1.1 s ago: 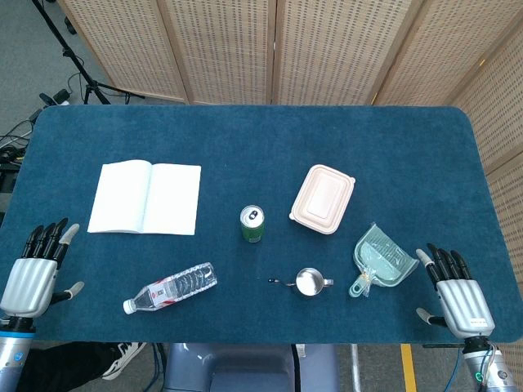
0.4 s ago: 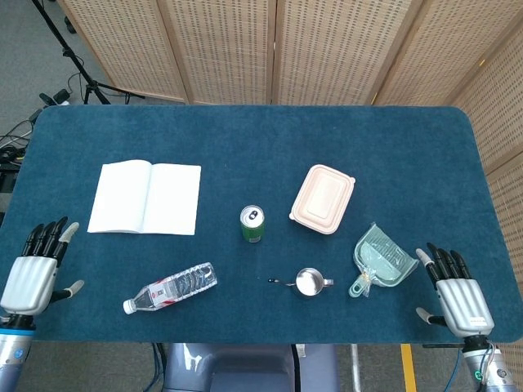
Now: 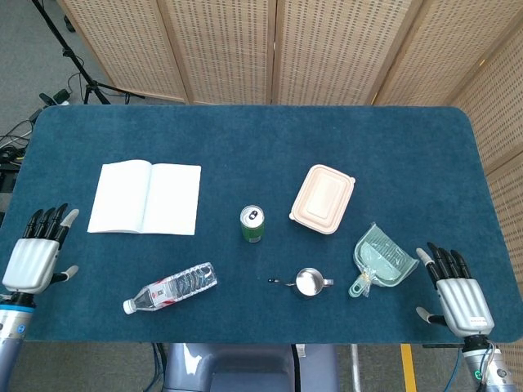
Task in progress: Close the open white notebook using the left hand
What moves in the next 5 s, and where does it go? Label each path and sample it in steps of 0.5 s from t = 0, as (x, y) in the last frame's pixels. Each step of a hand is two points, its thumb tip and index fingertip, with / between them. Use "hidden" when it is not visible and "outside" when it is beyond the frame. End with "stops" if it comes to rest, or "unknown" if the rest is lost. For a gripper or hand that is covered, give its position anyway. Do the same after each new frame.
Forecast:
white notebook: (145, 198) (145, 198) (145, 198) (145, 198) (145, 198) (145, 198) (145, 197) (148, 192) (156, 182) (171, 183) (178, 187)
left hand: (77, 267)/(77, 211) (82, 255)/(86, 201) (92, 244)/(97, 192) (101, 239)/(106, 188) (107, 236)/(113, 187) (109, 235)/(114, 186) (108, 233)/(114, 183) (110, 225)/(117, 178) (120, 208)/(123, 166) (131, 205)/(126, 159) (124, 226)/(116, 175)

